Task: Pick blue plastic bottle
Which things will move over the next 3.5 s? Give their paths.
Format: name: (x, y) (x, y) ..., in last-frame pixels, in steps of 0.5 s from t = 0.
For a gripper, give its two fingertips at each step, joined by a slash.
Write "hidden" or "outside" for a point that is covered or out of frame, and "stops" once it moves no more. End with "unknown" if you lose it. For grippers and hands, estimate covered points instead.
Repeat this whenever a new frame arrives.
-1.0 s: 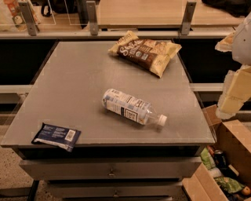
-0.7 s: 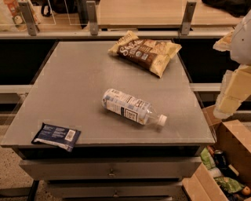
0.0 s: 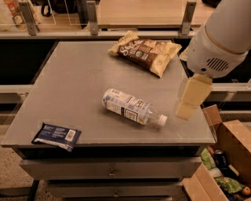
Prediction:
clear plastic bottle with blue label: (132, 108) (132, 108) (132, 108) (132, 108) (132, 108) (129, 110) (127, 107) (125, 102)
robot gripper: (181, 117)/(182, 57) (158, 127)/(165, 71) (144, 133)/(154, 82) (135, 135)/(146, 89) (129, 134)/(141, 95) (126, 128)/(136, 101) (124, 122)/(133, 98) (122, 118)/(131, 93)

